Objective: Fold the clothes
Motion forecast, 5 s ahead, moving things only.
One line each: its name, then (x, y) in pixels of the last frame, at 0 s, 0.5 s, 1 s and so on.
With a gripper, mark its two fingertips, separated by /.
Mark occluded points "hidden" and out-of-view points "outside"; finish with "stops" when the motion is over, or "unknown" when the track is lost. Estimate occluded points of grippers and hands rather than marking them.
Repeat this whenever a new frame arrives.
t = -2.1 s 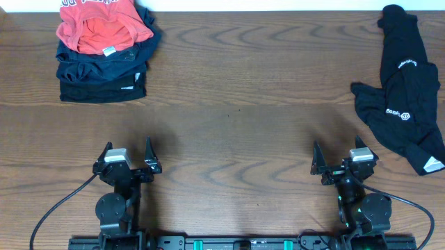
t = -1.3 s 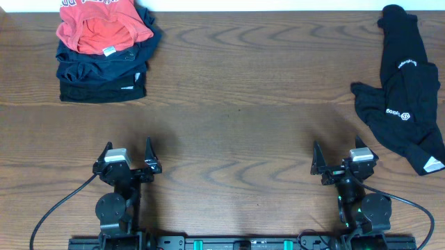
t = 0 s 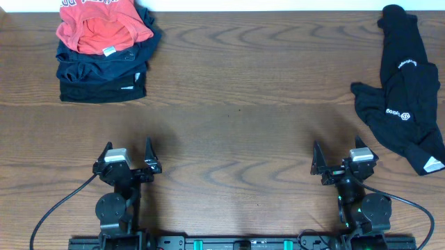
black t-shirt with white logo: (405, 97) (405, 97) (405, 97) (405, 97) (405, 97) (405, 97) (405, 97) (405, 97) (400, 95) (353, 94) (274, 100)
robot's left gripper: (112, 143)/(148, 138) (112, 143)/(148, 138) (119, 141)/(155, 139) (110, 121)/(150, 120) (123, 104)/(159, 99) (150, 110)/(179, 104) (196, 93)/(226, 103) (196, 92)/(226, 103) (195, 89)/(226, 100) (138, 73)/(176, 76) (118, 83)/(157, 82)
robot's right gripper: (316, 142)/(354, 137) (317, 141)/(355, 137) (316, 139)/(356, 131) (324, 98)/(368, 87) (316, 67)/(354, 58) (316, 68)/(351, 61) (348, 80)/(379, 82) (346, 90)/(365, 92) (355, 89)/(355, 89) (292, 55)/(292, 55) (251, 66)/(251, 66)

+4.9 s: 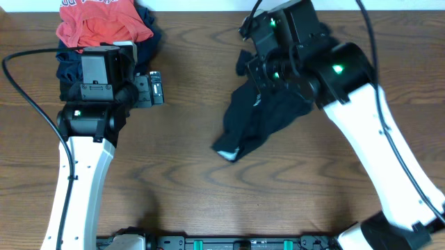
black t-shirt with white logo: (275, 99) (275, 104) (308, 100) (310, 100) (310, 100) (308, 98) (296, 86) (284, 75) (284, 79) (312, 101) (315, 118)
robot's left gripper: (118, 82)/(157, 81) (116, 82)/(156, 81) (144, 69)/(182, 72) (223, 64)/(250, 82) (240, 61)/(263, 82) (247, 62)/(268, 82) (255, 64)/(255, 64) (220, 35)/(221, 35) (173, 49)/(174, 50) (187, 88)/(189, 89) (207, 99)/(208, 100)
robot's right gripper: (249, 66)/(249, 66) (336, 40)/(336, 40) (389, 45)/(389, 45) (379, 51)/(379, 51) (377, 49)/(377, 49) (376, 48)/(376, 48) (376, 49)/(376, 49) (378, 46)/(378, 46) (401, 39)/(401, 39) outside (422, 55)/(422, 55)

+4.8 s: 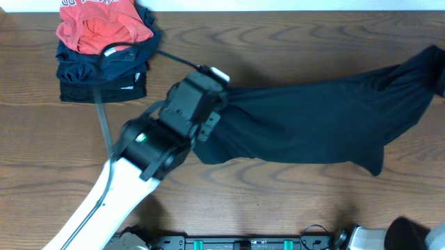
black t-shirt with white logo: (320, 118) (308, 119) (300, 119) (300, 119) (300, 119) (300, 119) (300, 119) (299, 118) (291, 113) (283, 108) (280, 100)
robot's left gripper: (198, 98)/(199, 99) (217, 105)/(218, 106) (219, 107)/(224, 111) (180, 97)/(202, 106) (192, 110)/(210, 124) (198, 118)/(212, 133) (197, 114)/(210, 129) (195, 109)/(208, 125) (200, 114)/(204, 119) (190, 106)/(190, 107) (161, 60)/(162, 60)
robot's right gripper: (438, 63)/(438, 63) (384, 57)/(384, 57) (368, 58)/(368, 58) (368, 58)/(368, 58) (368, 58)/(368, 58) (368, 58)/(368, 58) (368, 58)/(368, 58) (369, 60)/(369, 60) (370, 60)/(370, 60) (370, 59)/(370, 59) (382, 50)/(382, 50)

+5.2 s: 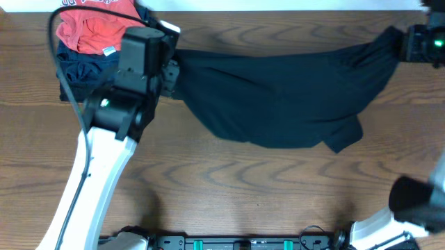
black t-shirt with white logo: (285, 91) (292, 96) (302, 142) (305, 112) (316, 110) (321, 111) (323, 112) stops
robot's left gripper: (151, 56)/(152, 57) (114, 74)/(116, 75) (124, 85)/(125, 85) (162, 80)/(162, 80) (184, 109)/(184, 109) (192, 121)/(193, 121) (189, 118)/(197, 123) (192, 107)/(202, 113) (219, 89)/(233, 104) (226, 92)/(236, 109) (224, 98)/(231, 110)
robot's right gripper: (404, 43)/(404, 43) outside outside outside (427, 56)/(427, 56) (418, 54)/(418, 54) (417, 53)/(417, 53) (418, 52)/(418, 52) (419, 51)/(419, 51) (415, 51)/(415, 51) (415, 51)/(415, 51)

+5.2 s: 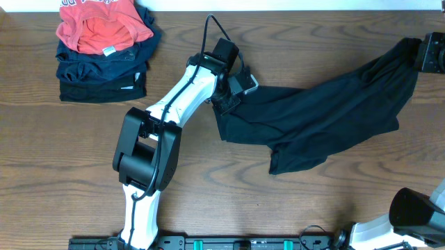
black t-shirt with white logo: (327, 112) (319, 105) (310, 98) (300, 95) (289, 118) (291, 129) (290, 86) (275, 69) (273, 72) (274, 78) (274, 84)
robot's left gripper: (228, 100)/(233, 110) (232, 106)/(232, 106) (210, 59)/(210, 60) (167, 35)/(168, 35) (86, 83)/(87, 84) (125, 60)/(127, 60) (158, 15)/(159, 16) outside (167, 16)/(167, 16) (169, 44)/(170, 44) (172, 54)/(173, 55)
robot's right gripper: (415, 51)/(415, 51) (415, 51)/(415, 51) (415, 51)/(415, 51) (434, 49)/(434, 49) outside outside (437, 1)/(437, 1) outside (360, 16)/(360, 16) (363, 37)/(363, 37) (363, 43)/(363, 43)

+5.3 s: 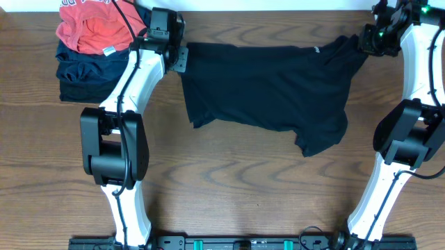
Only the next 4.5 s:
robot's left gripper: (166, 58)/(179, 60) (158, 67)/(181, 72) (136, 72)/(171, 76) (160, 107)/(190, 108) (174, 109)/(197, 119) (189, 116)/(207, 130) (188, 114)/(204, 126) (194, 118)/(195, 118) (171, 100)/(172, 100) (167, 97)/(168, 97)
robot's right gripper: (361, 49)/(361, 49) (352, 57)/(375, 63) (383, 46)/(418, 56) (351, 70)/(385, 75) (337, 79)/(368, 82) (338, 75)/(369, 78) (336, 76)/(367, 78) (334, 79)/(361, 81) (308, 104)/(334, 104) (284, 145)/(304, 143)

